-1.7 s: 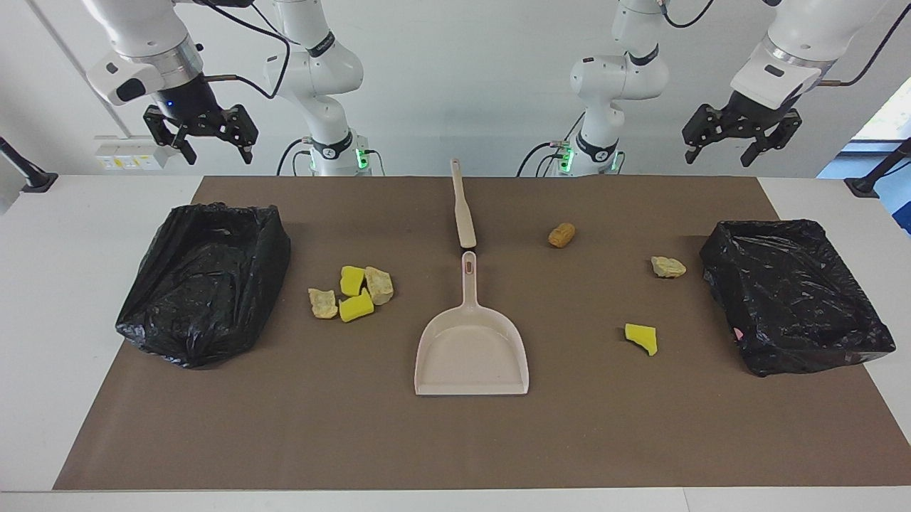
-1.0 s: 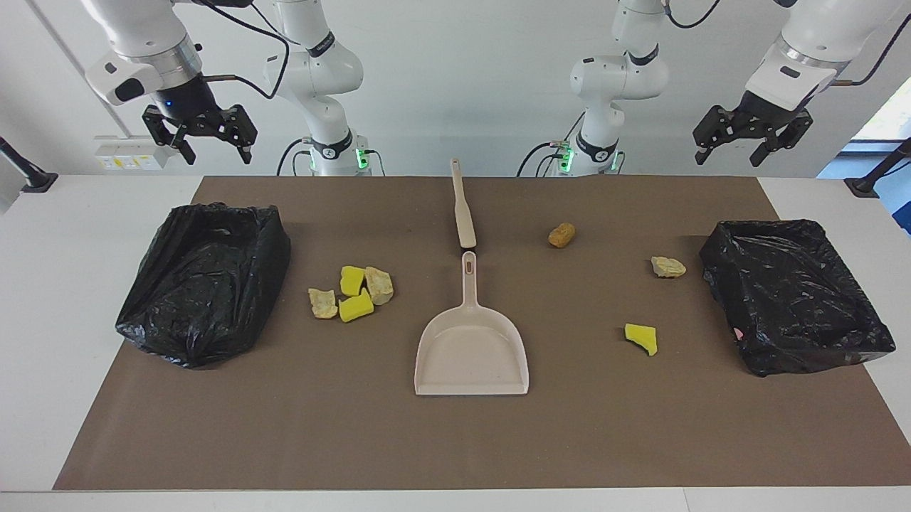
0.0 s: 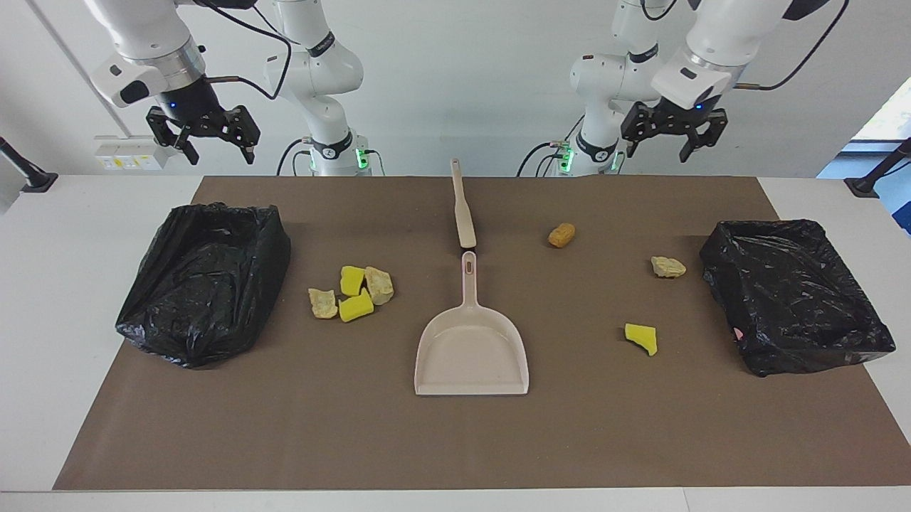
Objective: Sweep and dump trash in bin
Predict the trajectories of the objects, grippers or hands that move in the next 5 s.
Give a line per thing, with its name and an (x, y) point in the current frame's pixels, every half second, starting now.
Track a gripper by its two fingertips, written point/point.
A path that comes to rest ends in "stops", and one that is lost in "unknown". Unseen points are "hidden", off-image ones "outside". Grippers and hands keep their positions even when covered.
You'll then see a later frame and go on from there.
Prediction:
beige dustpan: (471, 344) (471, 344) (471, 344) (471, 344) (471, 344) (471, 344) (469, 346) (459, 328) (446, 296) (452, 275) (458, 268)
beige hand brush: (463, 209) (463, 209) (463, 209) (463, 209) (463, 209) hidden (534, 199) (555, 212) (594, 233) (641, 232) (677, 227)
brown oval bread roll: (562, 235) (562, 235) (562, 235) (562, 235) (562, 235) (562, 235) (562, 235) (578, 235) (606, 236) stops
robot's left gripper: (589, 155)/(635, 159) (508, 166)/(548, 169) (455, 180)/(490, 182) (441, 183)/(474, 185) (448, 189)/(469, 189) (457, 192)/(466, 192) (504, 171)/(513, 169) (536, 186)/(544, 183) (569, 208)/(578, 204) (619, 205)/(628, 202) (655, 201)/(664, 197)
robot's right gripper: (199, 162)/(250, 162) (213, 169)/(263, 170) (297, 235)/(344, 237) (391, 287)/(434, 290) (447, 280)/(487, 282) (452, 284)/(490, 285) (464, 286)/(477, 286) (453, 282)/(466, 279) (387, 251)/(398, 241) (383, 258)/(389, 246) (399, 251)/(404, 240)

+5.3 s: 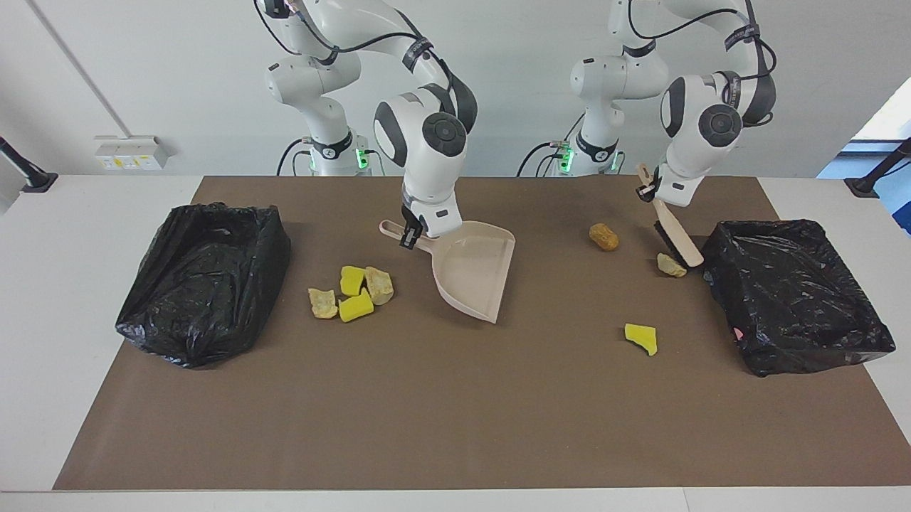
beige hand brush: (672, 225) (635, 232) (611, 227) (616, 213) (604, 221) (592, 235) (571, 242) (535, 234) (536, 254) (633, 300) (698, 324)
brown oval bread roll: (604, 236) (602, 236) (593, 236) (594, 237) (589, 245) (578, 257) (552, 259) (518, 255) (461, 250) stops
pale bread piece: (670, 265) (633, 269) (602, 274) (603, 274) (604, 274) (597, 278) (567, 280) (524, 277) (481, 280) stops
robot's left gripper: (647, 201)/(656, 197) (609, 206)/(619, 203) (592, 187)/(601, 184) (588, 183)/(596, 178) (570, 205)/(577, 199) (564, 219)/(573, 216) (534, 212)/(543, 212) (490, 199)/(500, 201) (509, 216)/(518, 216) (628, 268)/(639, 268) (687, 289)/(698, 290)

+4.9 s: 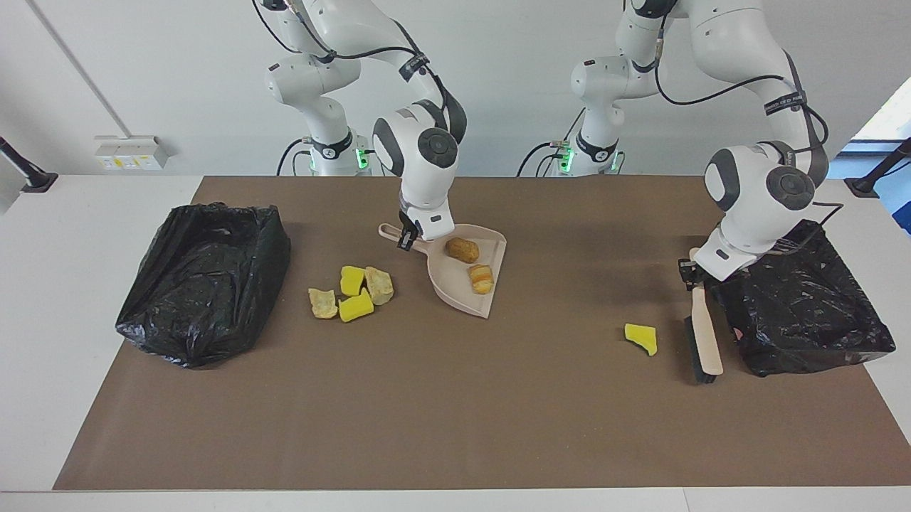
beige dustpan: (458, 265) (458, 265) (458, 265) (458, 265) (458, 265) (458, 265) (445, 267) (369, 270) (254, 264) (196, 252) (138, 238)
beige hand brush: (702, 324) (673, 321) (544, 270) (508, 253) (514, 248) (528, 244) (520, 224) (501, 199) (485, 191) stops
brown oval bread roll: (461, 249) (461, 249) (461, 249) (461, 248) (453, 247) (451, 247) (439, 247) (368, 248) (259, 238) (202, 223) (141, 212)
pale bread piece: (481, 279) (481, 279) (481, 279) (469, 276) (466, 276) (465, 276) (452, 278) (376, 281) (256, 275) (198, 260) (149, 250)
yellow sponge piece: (642, 337) (642, 337) (521, 286) (487, 267) (480, 260) (480, 259) (469, 261) (398, 263) (286, 257) (228, 243) (179, 236)
robot's left gripper: (689, 289)/(701, 290) (639, 275)/(649, 277) (542, 238)/(552, 242) (507, 221)/(517, 223) (509, 216)/(519, 217) (525, 213)/(535, 214) (513, 198)/(522, 197) (490, 173)/(499, 173) (474, 168)/(483, 168) (472, 170)/(481, 169) (470, 177)/(484, 176)
robot's right gripper: (406, 248)/(411, 238) (406, 248)/(411, 238) (406, 248)/(411, 238) (406, 248)/(410, 238) (406, 248)/(410, 238) (406, 248)/(410, 238) (401, 247)/(406, 237) (306, 242)/(315, 232) (187, 231)/(198, 220) (94, 203)/(107, 192) (60, 198)/(72, 188)

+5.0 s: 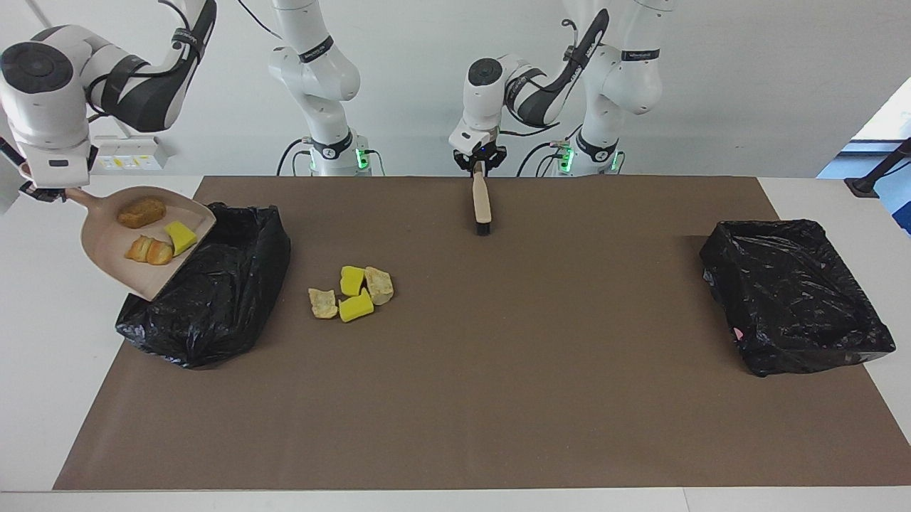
beige dustpan: (138, 238) (133, 234) (126, 231) (122, 221) (195, 238) (293, 253) (356, 268) (468, 314) (492, 327) stops
brown oval bread roll: (141, 212) (217, 226) (239, 226) (241, 226) hidden (241, 226) stops
pale bread piece: (149, 250) (164, 254) (204, 275) (211, 279) hidden (211, 279) stops
yellow sponge piece: (179, 236) (204, 254) (219, 260) (221, 260) hidden (221, 260) stops
robot's left gripper: (470, 177)/(484, 176) (477, 198)/(511, 196) (530, 220)/(562, 217) (612, 213)/(650, 213) (669, 181)/(720, 183) (674, 175)/(724, 177) (701, 173)/(751, 172) (707, 171)/(758, 170) stops
robot's right gripper: (60, 198)/(72, 188) (56, 198)/(67, 187) (44, 194)/(55, 183) (49, 161)/(63, 151) (150, 172)/(168, 167) (289, 184)/(305, 182) (405, 226)/(420, 227) (471, 254)/(484, 254) (485, 272)/(498, 271) (480, 267)/(510, 267) (455, 209)/(496, 208)

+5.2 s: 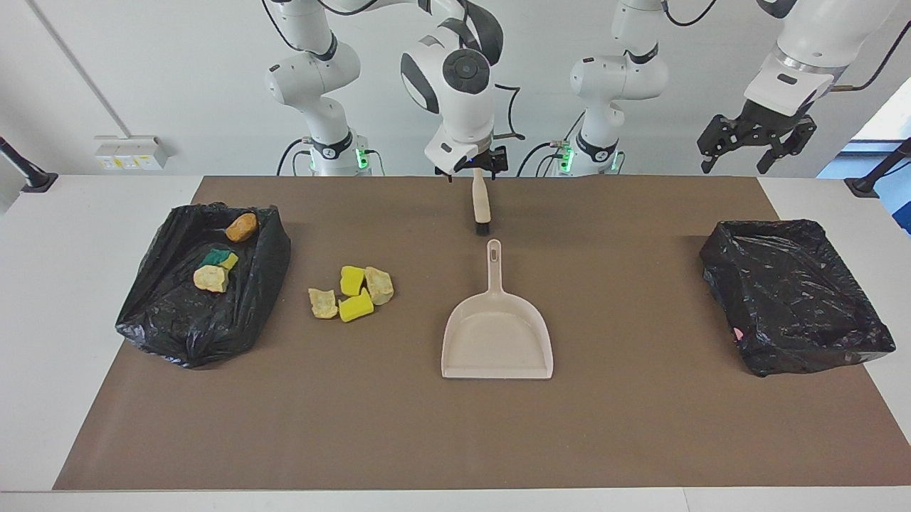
beige dustpan: (497, 331) (497, 331) (497, 331) (497, 331) (497, 331) (497, 331) (497, 331) (491, 333) (483, 326) (483, 306) (480, 286)
beige hand brush: (480, 192) (480, 192) (480, 192) (480, 192) (479, 192) (478, 192) (462, 188) (409, 198) (342, 233) (326, 265) (356, 268)
yellow sponge piece: (352, 280) (352, 280) (352, 280) (352, 280) (352, 280) (352, 280) (352, 280) (352, 280) (352, 280) (352, 280) (374, 270)
yellow sponge piece: (356, 306) (356, 306) (356, 306) (356, 306) (356, 306) (356, 306) (356, 306) (356, 306) (356, 306) (358, 305) (381, 296)
pale bread piece: (379, 284) (379, 284) (379, 284) (379, 284) (379, 284) (379, 284) (379, 284) (379, 284) (379, 284) (379, 284) (400, 276)
robot's left gripper: (708, 171)/(760, 171) (708, 171)/(760, 171) (708, 171)/(760, 171) (647, 189)/(697, 194) (530, 235)/(574, 239) (474, 258)/(512, 263) (473, 267)/(510, 271) (483, 273)/(496, 275) (505, 263)/(517, 268) (527, 259)/(535, 268) (532, 259)/(536, 270)
robot's right gripper: (453, 179)/(491, 177) (452, 166)/(487, 163) (460, 164)/(492, 163) (462, 163)/(492, 162) (472, 164)/(483, 164) (472, 163)/(480, 163) (438, 156)/(447, 156) (386, 165)/(396, 166) (326, 206)/(337, 206) (304, 240)/(315, 240) (352, 230)/(362, 229)

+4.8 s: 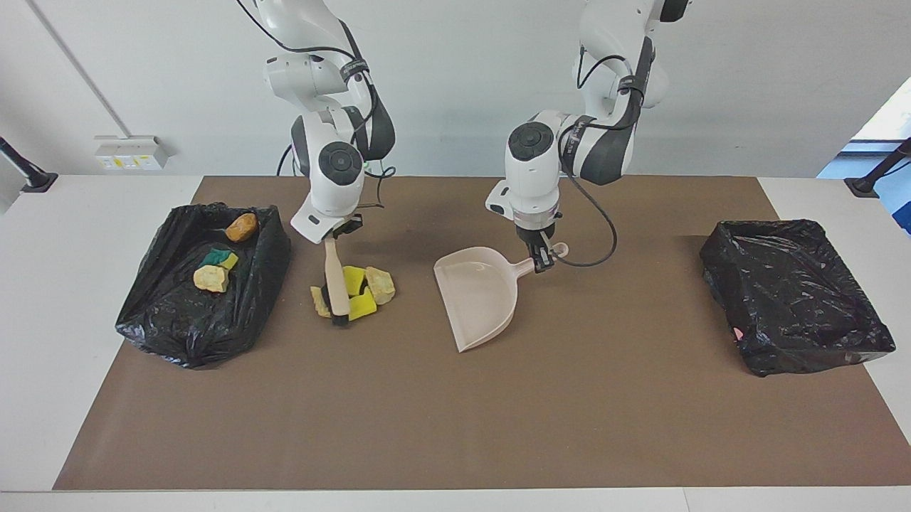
beige dustpan: (483, 293) (475, 276) (477, 267) (477, 266) (475, 265) (475, 265) (475, 265) (475, 265) (475, 265) (485, 274) (525, 280)
beige hand brush: (335, 274) (386, 260) (428, 245) (421, 243) (360, 252) (298, 282) (370, 266) (438, 249) (444, 243) (419, 235) (420, 215)
yellow sponge piece: (353, 280) (403, 257) (448, 240) (451, 246) (451, 243) (451, 243) (451, 243) (461, 240) (470, 245) (463, 253) (498, 257)
yellow sponge piece: (360, 304) (410, 284) (455, 270) (464, 279) (464, 279) (464, 279) (464, 279) (475, 279) (481, 283) (491, 292) (532, 299)
pale bread piece: (380, 284) (426, 265) (470, 252) (473, 253) (473, 253) (473, 253) (473, 253) (477, 255) (487, 262) (495, 269) (535, 273)
pale bread piece: (322, 302) (315, 304) (323, 302) (326, 300) (325, 302) (325, 302) (394, 284) (457, 263) (465, 265) (464, 277) (501, 283)
robot's left gripper: (534, 261)/(539, 271) (526, 251)/(529, 261) (526, 246)/(529, 256) (527, 245)/(530, 255) (528, 245)/(530, 255) (528, 246)/(530, 256) (528, 247)/(531, 257) (528, 246)/(531, 256) (531, 250)/(534, 260) (541, 257)/(544, 267) (582, 260)/(586, 271)
robot's right gripper: (325, 236)/(336, 236) (381, 221)/(391, 220) (425, 206)/(434, 204) (387, 204)/(397, 203) (296, 226)/(307, 226) (293, 241)/(304, 240) (361, 228)/(370, 225) (430, 210)/(439, 207) (419, 210)/(428, 207) (400, 197)/(410, 195) (409, 177)/(419, 176)

